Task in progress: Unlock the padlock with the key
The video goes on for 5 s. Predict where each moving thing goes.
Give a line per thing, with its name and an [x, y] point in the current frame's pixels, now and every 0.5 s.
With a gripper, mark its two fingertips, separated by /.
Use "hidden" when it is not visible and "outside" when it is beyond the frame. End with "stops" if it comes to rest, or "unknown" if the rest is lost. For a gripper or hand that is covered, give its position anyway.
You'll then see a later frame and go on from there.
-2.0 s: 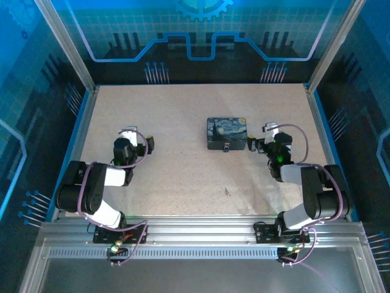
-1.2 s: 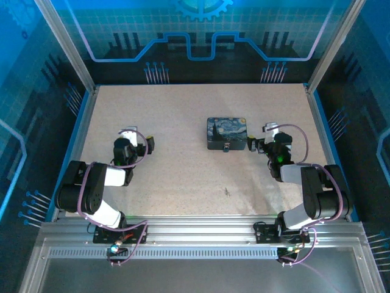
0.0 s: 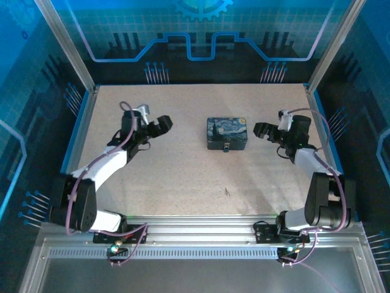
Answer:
Starry Night tin box: [227, 133] [227, 133] [227, 133] [223, 136] [212, 146] [201, 156] stops
small blue padlock: [226, 149] [226, 149] [227, 149] [222, 152] [211, 162] [200, 173] stops
robot's left gripper: [154, 127]/[169, 120] [198, 133]/[210, 128] [207, 136]/[217, 132] [203, 136]/[213, 132] [187, 149]/[199, 146] [178, 157]/[193, 153] [168, 146]/[184, 141] [170, 139]/[184, 134] stops
robot's right gripper: [256, 126]/[272, 130] [241, 128]/[254, 132] [234, 129]/[246, 132] [229, 133]/[241, 135] [214, 150]/[226, 150] [208, 160]/[221, 159] [220, 165]/[234, 164] [226, 194]/[238, 192] [221, 193]/[230, 191] [222, 193]/[229, 190] [225, 195]/[233, 192]

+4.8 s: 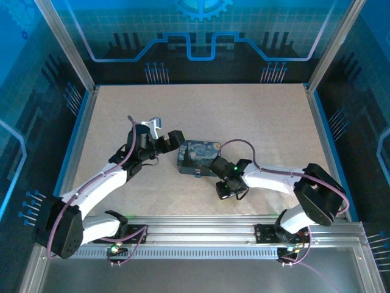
robot's left gripper: [169, 141]/[183, 136] [169, 141]/[183, 135] [168, 141]/[183, 136] [168, 141]/[183, 136] [173, 137]/[186, 133] [201, 141]/[207, 143] [211, 147]/[214, 149] [212, 146]/[212, 146] [212, 145]/[212, 145] [201, 141]/[209, 146] [181, 168]/[193, 169]
robot's right gripper: [223, 194]/[231, 191] [225, 195]/[233, 192] [226, 195]/[230, 193] [228, 194]/[229, 194] [226, 186]/[226, 186] [216, 160]/[216, 160] [211, 153]/[211, 153] [210, 154]/[212, 152] [211, 152]/[211, 152] [212, 155]/[212, 155] [210, 156]/[211, 156]

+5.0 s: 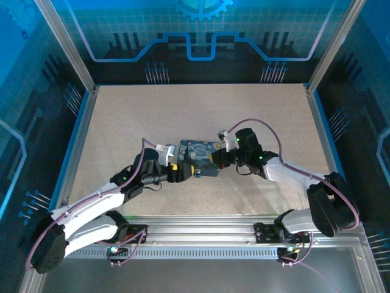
Starry Night tin box: [199, 158] [199, 158] [200, 156] [201, 154] [202, 153] [202, 152] [202, 152] [203, 152] stops
small blue padlock: [198, 175] [198, 175] [196, 172] [194, 169] [193, 167] hidden hidden hidden hidden hidden hidden
small metal key: [208, 155] [208, 153] [208, 153] [207, 153] [207, 153] [207, 153] [207, 153] [209, 152] [212, 155] [215, 164] [216, 173]
robot's left gripper: [182, 168]/[193, 169] [184, 174]/[196, 172] [183, 160]/[195, 158] [183, 165]/[196, 168] [189, 168]/[202, 173] [190, 166]/[201, 171] [191, 166]/[198, 170] [193, 167]/[197, 169] [198, 169]/[202, 170] [205, 165]/[209, 165] [206, 165]/[210, 165]
robot's right gripper: [210, 156]/[211, 156] [211, 153]/[211, 153] [210, 154]/[210, 154] [210, 154]/[210, 154] [210, 154]/[211, 154] [210, 154]/[211, 154] [211, 154]/[211, 154] [211, 154]/[211, 154] [215, 150]/[216, 150] [219, 171]/[220, 171] [219, 175]/[219, 175]

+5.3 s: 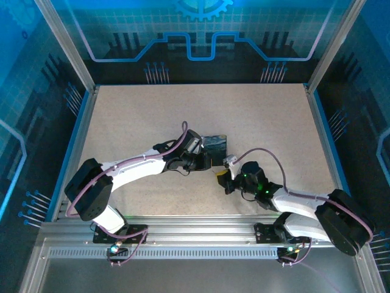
small metal key: [214, 172] [211, 171] [211, 170] [211, 169] [211, 169] [212, 168] [212, 167] [212, 166] [210, 165] [209, 164] [208, 162]
robot's right gripper: [216, 175]/[217, 175] [213, 173]/[213, 173] [213, 172]/[213, 172] [213, 171]/[213, 171] [213, 170]/[213, 170] [213, 169]/[213, 169] [213, 168]/[213, 168] [213, 168]/[213, 167] [210, 167]/[211, 167] [210, 166]/[210, 166] [209, 164]/[209, 164]

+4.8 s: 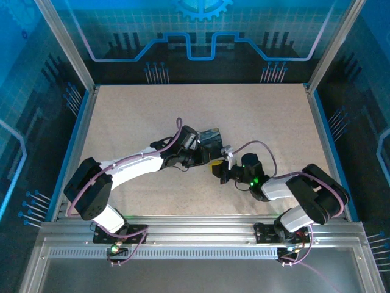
Starry Night tin box: [202, 146] [201, 145] [199, 144] [196, 142] [194, 141] [194, 141] [194, 141] [195, 140] stops
small metal key: [209, 163] [207, 161] [204, 160] [202, 161] [200, 161] [199, 162] [198, 161] [198, 161] [197, 159] [197, 159] [199, 164]
robot's left gripper: [205, 161]/[208, 160] [205, 161]/[208, 160] [200, 156]/[204, 155] [198, 158]/[203, 156] [193, 160]/[201, 157] [189, 169]/[195, 164] [192, 162]/[196, 156] [193, 160]/[195, 155] [194, 158]/[196, 154] [195, 156]/[196, 155] [197, 159]/[198, 158]
robot's right gripper: [210, 165]/[210, 165] [209, 163]/[209, 163] [204, 159]/[204, 159] [202, 161]/[202, 161] [201, 163]/[201, 163] [200, 164]/[200, 164] [199, 165]/[199, 165] [199, 164]/[199, 164] [197, 162]/[197, 162] [197, 162]/[199, 162] [203, 160]/[211, 159]

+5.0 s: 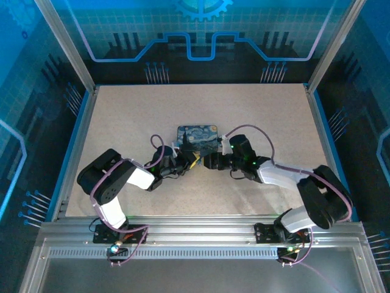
robot's right gripper: [203, 160]/[210, 160] [202, 168]/[213, 152] [202, 177]/[207, 159] [201, 170]/[203, 160] [201, 166]/[202, 160] [201, 163]/[201, 161] [201, 161]/[201, 161] [200, 162]/[202, 159] [200, 166]/[203, 159] [200, 164]/[202, 159] [200, 161]/[200, 161]

